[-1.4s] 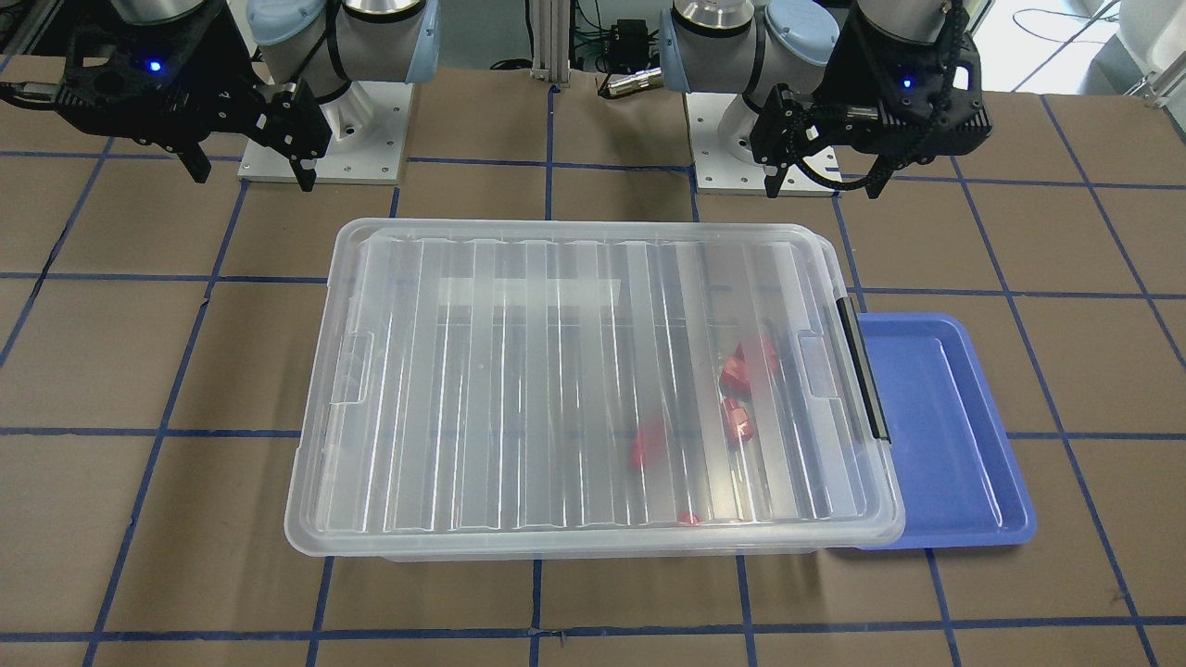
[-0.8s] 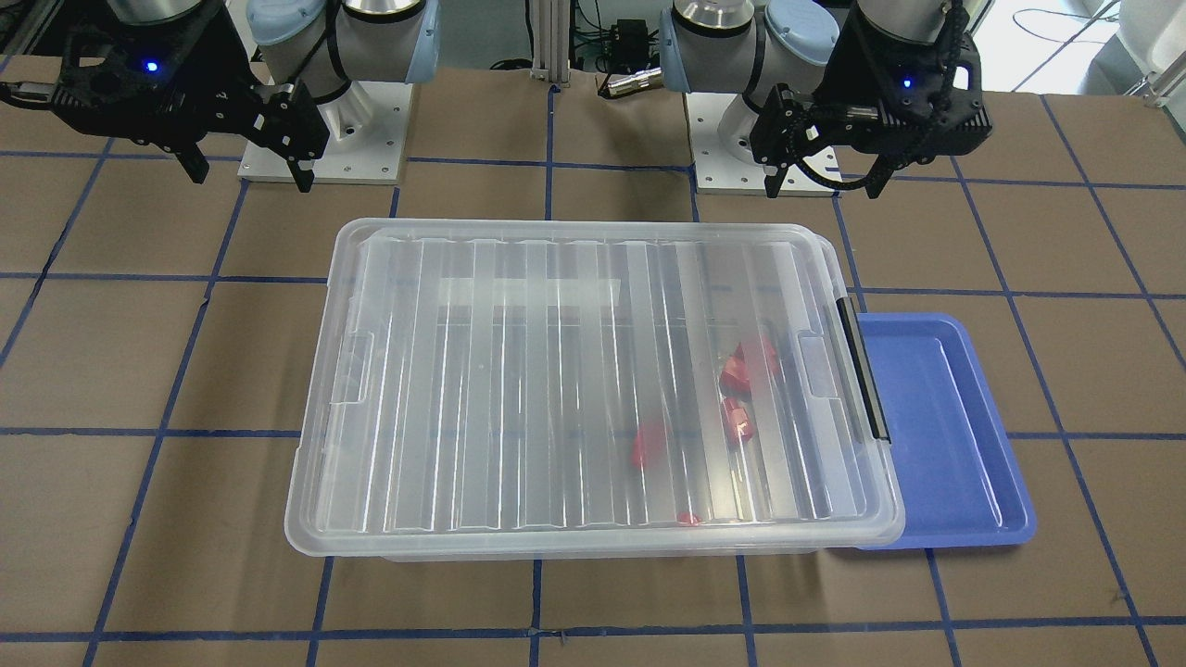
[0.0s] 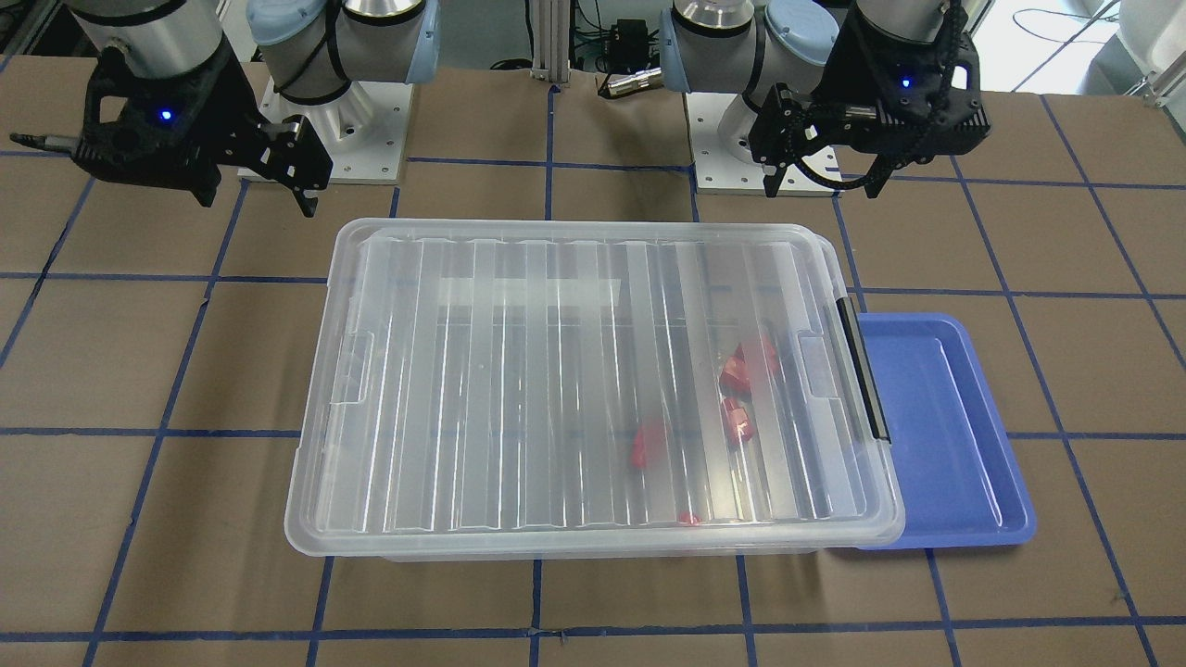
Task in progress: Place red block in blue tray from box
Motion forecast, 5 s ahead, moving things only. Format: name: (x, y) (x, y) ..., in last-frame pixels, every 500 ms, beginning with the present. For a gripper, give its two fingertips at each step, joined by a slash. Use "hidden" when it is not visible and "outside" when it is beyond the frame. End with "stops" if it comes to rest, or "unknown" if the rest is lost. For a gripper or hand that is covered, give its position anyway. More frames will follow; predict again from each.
clear plastic box lid: (587, 380) (587, 380) (587, 380) (582, 380) (572, 380) (555, 380) (519, 379) (483, 378) (451, 376) (421, 374) (394, 372)
robot's left gripper: (861, 198)/(770, 197) (860, 199)/(769, 198) (861, 200)/(769, 199) (860, 201)/(769, 200) (861, 200)/(770, 199) (861, 200)/(770, 199) (861, 200)/(770, 199) (860, 200)/(769, 199) (852, 224)/(763, 223) (845, 292)/(758, 291) (827, 336)/(747, 337)
robot's right gripper: (311, 233)/(219, 223) (321, 315)/(234, 306) (331, 361)/(248, 354) (334, 375)/(253, 368) (330, 378)/(248, 371) (298, 382)/(216, 373) (258, 384)/(175, 375) (223, 384)/(137, 375) (188, 380)/(100, 376) (155, 376)/(66, 375) (122, 371)/(32, 373)

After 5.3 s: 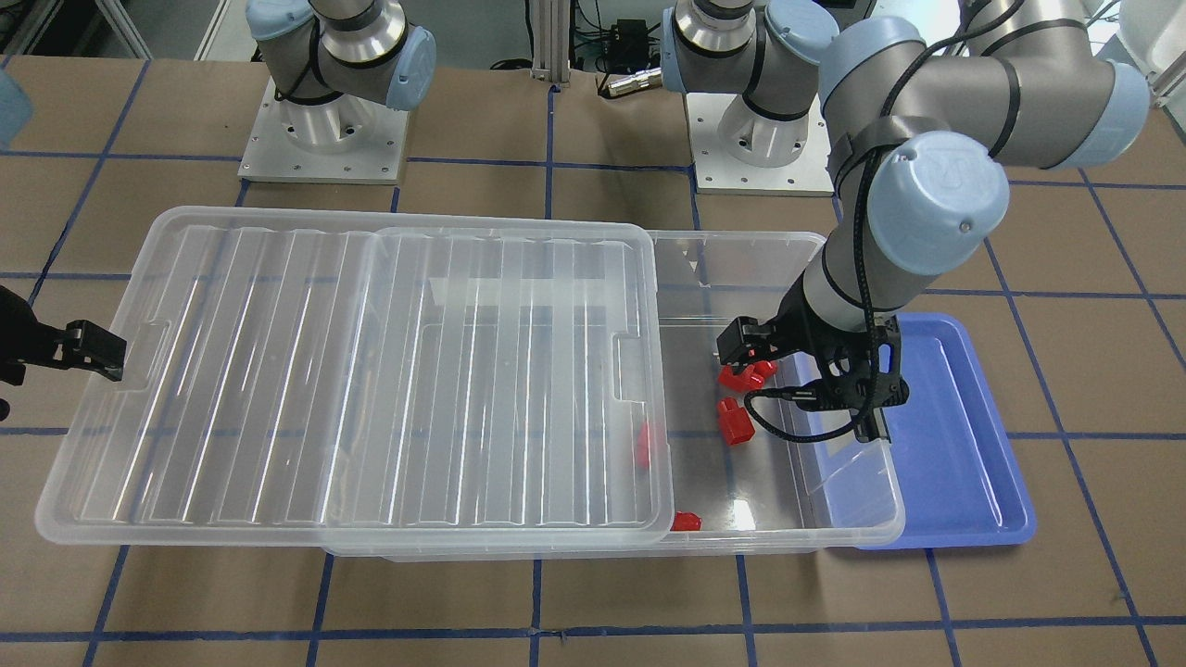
red block: (736, 422) (736, 422) (736, 422) (736, 422) (737, 425) (738, 426) (739, 424) (747, 406) (789, 404) (864, 419) (936, 434)
robot's left gripper: (815, 362)/(738, 367) (792, 395)/(721, 401) (781, 407)/(714, 413) (776, 414)/(710, 421) (765, 421)/(707, 433) (744, 424)/(708, 431) (742, 425)/(718, 429) (754, 398)/(729, 402) (856, 375)/(828, 376) (961, 395)/(935, 391) (940, 434)/(915, 430)
robot's right gripper: (114, 371)/(22, 374) (95, 370)/(2, 371) (90, 365)/outside (81, 334)/outside (69, 269)/outside (82, 242)/outside (88, 231)/outside (90, 227)/outside (89, 234)/outside (73, 267)/outside (55, 285)/outside

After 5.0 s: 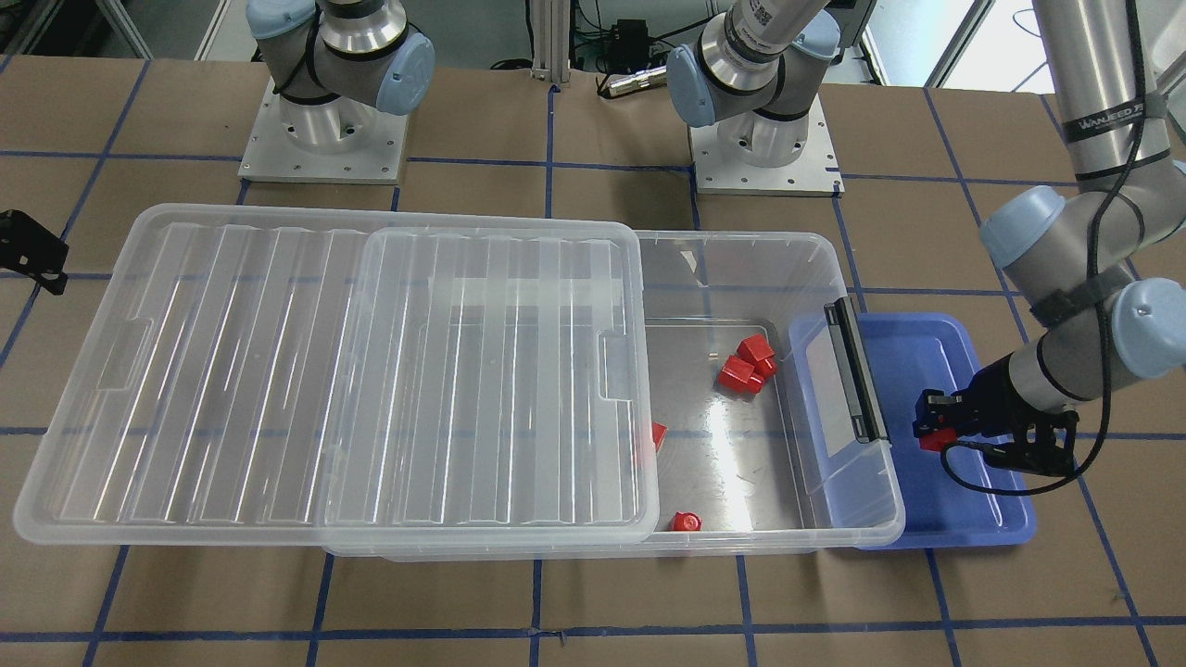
clear plastic box lid: (363, 369) (363, 369) (363, 369) (365, 369) (370, 370) (388, 371) (434, 374) (480, 377) (513, 379) (543, 379) (573, 380)
red block: (936, 434) (927, 436) (918, 439) stops
robot's left gripper: (940, 434)/(916, 430) (977, 433)/(917, 425) (980, 383)/(904, 373) (897, 295)/(809, 285) (858, 228)/(764, 215) (867, 217)/(773, 204) (904, 221)/(815, 216) (873, 210)/(785, 208) (852, 208)/(764, 204) stops
robot's right gripper: (56, 284)/outside (44, 308)/outside (48, 325)/outside (67, 338)/outside (78, 344)/outside (101, 348)/(18, 338) (140, 353)/(58, 339) (198, 358)/(117, 341) (262, 363)/(184, 342) (292, 363)/(215, 342) (289, 358)/(210, 337)

